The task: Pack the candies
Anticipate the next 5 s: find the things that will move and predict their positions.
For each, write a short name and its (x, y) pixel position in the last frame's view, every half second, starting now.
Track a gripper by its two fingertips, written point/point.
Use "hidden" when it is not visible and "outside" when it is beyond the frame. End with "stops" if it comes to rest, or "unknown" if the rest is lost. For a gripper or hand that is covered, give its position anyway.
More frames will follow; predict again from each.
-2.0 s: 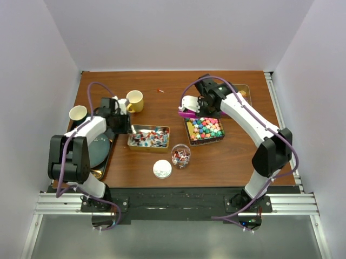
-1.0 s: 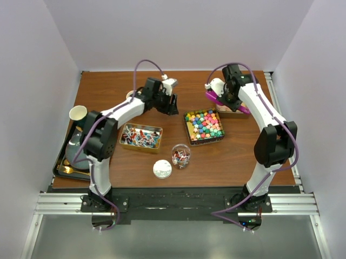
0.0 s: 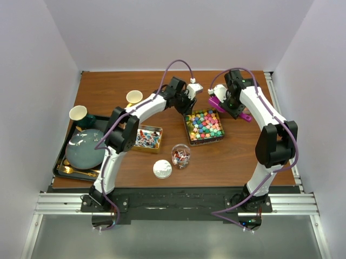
purple plastic scoop: (228, 108) (227, 104) (225, 99) (216, 99) (201, 104) (195, 106) (192, 104) (192, 103) (192, 106) (192, 106) (198, 106)
dark tin of colourful star candies: (204, 127) (194, 126) (188, 127) stops
robot's left gripper: (188, 110)/(191, 114) (175, 121)/(176, 121) (167, 132)/(171, 134) (166, 109)/(171, 111) (174, 99)/(177, 100) (177, 99)/(178, 100) (176, 99)/(176, 99) (177, 102)/(177, 102) (177, 103)/(177, 103) (177, 103)/(177, 103) (170, 108)/(172, 108)
robot's right gripper: (236, 118)/(238, 114) (236, 114)/(238, 111) (232, 110)/(235, 107) (226, 109)/(227, 106) (209, 111)/(209, 107) (204, 110)/(205, 106) (202, 110)/(202, 106) (206, 108)/(211, 96) (200, 109)/(203, 96) (201, 110)/(202, 105) (208, 108)/(208, 104)

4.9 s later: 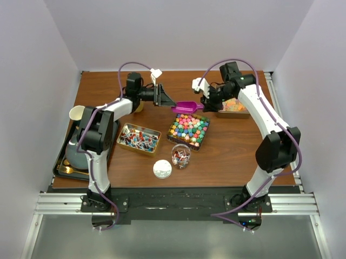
purple plastic scoop: (194, 108) (208, 102) (206, 110) (209, 116) (199, 126) (193, 132) (190, 134) (184, 132) stops
dark tin of colourful star candies: (188, 129) (188, 129) (188, 129) (189, 130) (190, 130) (190, 131) (188, 131) (183, 131) (180, 131) stops
robot's left gripper: (175, 104)/(176, 104) (160, 117)/(163, 120) (164, 132)/(166, 138) (167, 133)/(170, 139) (169, 135)/(171, 140) (168, 135)/(171, 139) (166, 135)/(169, 139) (159, 130)/(162, 132) (153, 120)/(156, 122) (151, 113)/(154, 116) (149, 115)/(152, 118)
robot's right gripper: (203, 110)/(203, 106) (219, 100)/(217, 95) (214, 106)/(211, 103) (218, 112)/(216, 108) (209, 121)/(207, 117) (202, 130)/(201, 126) (198, 136)/(198, 133) (192, 135)/(192, 131) (189, 136)/(188, 133) stops

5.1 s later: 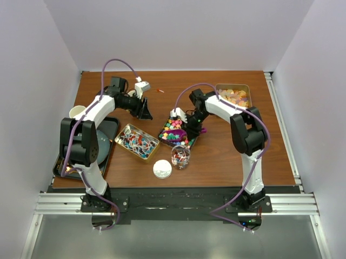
purple plastic scoop: (182, 134) (181, 133) (183, 128) (185, 121) (194, 130) (204, 135) (203, 140) (200, 141) (205, 134) (220, 121) (220, 115)
robot's left gripper: (149, 115)/(152, 118) (149, 115)/(152, 118) (146, 116)/(150, 119) (139, 111)/(145, 117) (138, 110)/(145, 115) (135, 108)/(143, 114) (133, 111)/(140, 116) (136, 107)/(143, 112) (159, 107)/(165, 113) (170, 116)/(176, 121) (168, 118)/(168, 118)
robot's right gripper: (188, 140)/(188, 136) (187, 138)/(187, 135) (189, 136)/(189, 133) (192, 129)/(192, 125) (204, 138)/(204, 134) (216, 137)/(214, 133) (216, 139)/(214, 135) (214, 137)/(212, 132) (217, 132)/(216, 127) (233, 128)/(235, 123) (229, 121)/(230, 117)

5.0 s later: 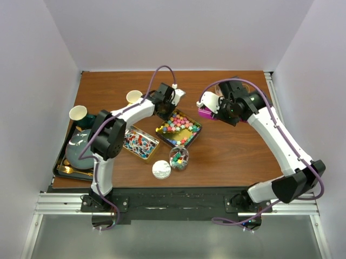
purple plastic scoop: (220, 114) (216, 110) (238, 97) (254, 92) (255, 96) (257, 98) (254, 97) (248, 99) (226, 111) (204, 115) (200, 114)
dark tin of colourful star candies: (179, 129) (162, 121) (170, 121) (170, 121) (171, 121) (171, 121) (168, 121) (160, 118) stops
tin of orange gummy candies: (234, 100) (234, 100) (234, 100) (234, 100) (233, 101) (231, 102) (214, 113) (203, 125) (199, 130) stops
robot's left gripper: (167, 118)/(167, 118) (149, 110)/(154, 112) (189, 91)/(196, 96) (206, 101)/(213, 104) (214, 99)/(221, 102) (209, 103)/(216, 105) (195, 116)/(201, 120) (179, 128)/(185, 135) (172, 108)/(179, 116) (183, 114)/(185, 117) (184, 114)/(184, 114)
robot's right gripper: (228, 120)/(230, 116) (224, 114)/(226, 110) (246, 104)/(250, 100) (262, 103)/(266, 101) (262, 109)/(266, 106) (264, 112)/(268, 109) (259, 108)/(263, 105) (252, 106)/(255, 104) (231, 120)/(233, 116) (213, 121)/(214, 117) (207, 121)/(207, 116)

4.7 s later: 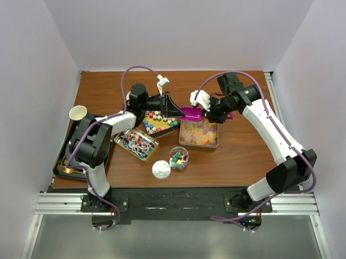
purple plastic scoop: (201, 114) (199, 114) (198, 115) (200, 116) (216, 113) (219, 112) (218, 114) (215, 115) (214, 113) (215, 116) (213, 121)
robot's left gripper: (185, 114)/(185, 115) (184, 113)/(184, 113) (183, 114)/(183, 114) (178, 110)/(179, 111) (167, 123)/(172, 129) (171, 135)/(175, 142) (174, 141)/(178, 147) (178, 141)/(181, 147) stops
robot's right gripper: (209, 121)/(210, 116) (205, 127)/(207, 112) (203, 123)/(205, 116) (207, 121)/(207, 116) (225, 113)/(223, 109) (228, 108)/(226, 104) (226, 109)/(223, 106) (222, 115)/(219, 111) (222, 107)/(220, 104) (225, 110)/(222, 107) (224, 116)/(221, 113)

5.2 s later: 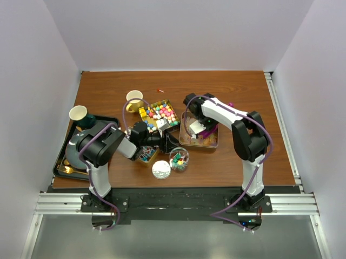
purple plastic scoop: (212, 124) (204, 131) (201, 136) (196, 138) (191, 139) (186, 137) (182, 136) (181, 136) (183, 133) (190, 129) (196, 133)
dark tin of colourful star candies: (159, 118) (158, 118) (156, 118) (153, 118) (149, 118) (146, 118) stops
tin of orange gummy candies: (199, 131) (198, 130) (196, 131) (192, 133) (189, 133) (185, 133) (181, 133) stops
robot's left gripper: (179, 142)/(181, 147) (179, 141)/(181, 146) (178, 140)/(180, 145) (172, 141)/(175, 147) (169, 141)/(172, 146) (160, 134)/(165, 138) (147, 131)/(154, 133) (143, 119)/(149, 123) (137, 116)/(144, 120) (133, 112)/(140, 117) (130, 111)/(138, 116)
robot's right gripper: (223, 118)/(220, 115) (214, 125)/(212, 122) (213, 135)/(212, 132) (205, 139)/(204, 136) (201, 141)/(200, 137) (193, 140)/(192, 136) (188, 139)/(188, 136) (187, 140)/(187, 137) (188, 139)/(188, 136) (194, 132)/(195, 129) (207, 145)/(207, 140)

